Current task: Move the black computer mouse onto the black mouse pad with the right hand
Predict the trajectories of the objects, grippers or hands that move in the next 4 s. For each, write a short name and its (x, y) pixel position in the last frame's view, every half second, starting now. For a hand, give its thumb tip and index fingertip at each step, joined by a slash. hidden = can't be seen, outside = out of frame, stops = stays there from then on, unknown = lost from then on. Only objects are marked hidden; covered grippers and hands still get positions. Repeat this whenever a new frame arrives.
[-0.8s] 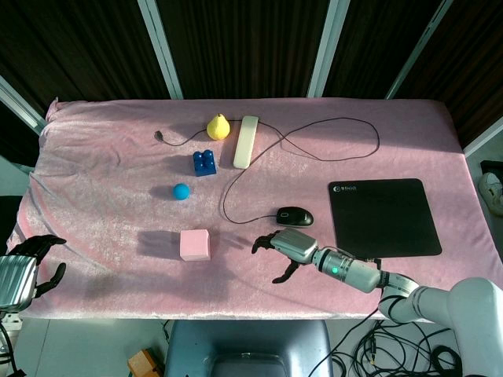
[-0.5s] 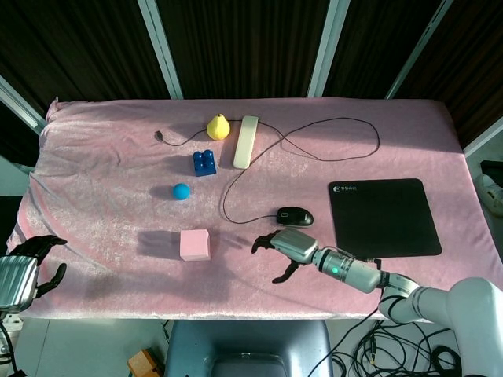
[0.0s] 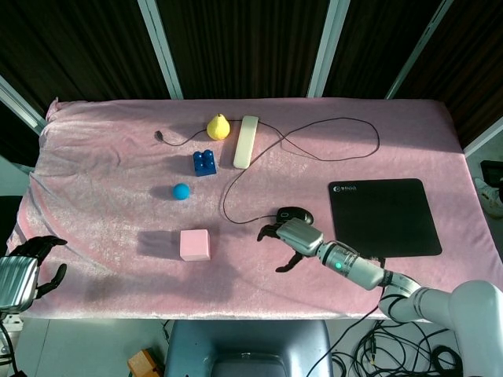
black computer mouse: (295, 217) (295, 217) (295, 217) (293, 215) (299, 211) (347, 215) (366, 220) stops
right hand: (277, 270)/(259, 240) (286, 247)/(273, 213) (292, 229)/(285, 192) (288, 228)/(285, 196) (294, 223)/(296, 198) (348, 227)/(349, 202) (368, 234)/(370, 209) (370, 242)/(373, 193) (392, 263)/(414, 212)

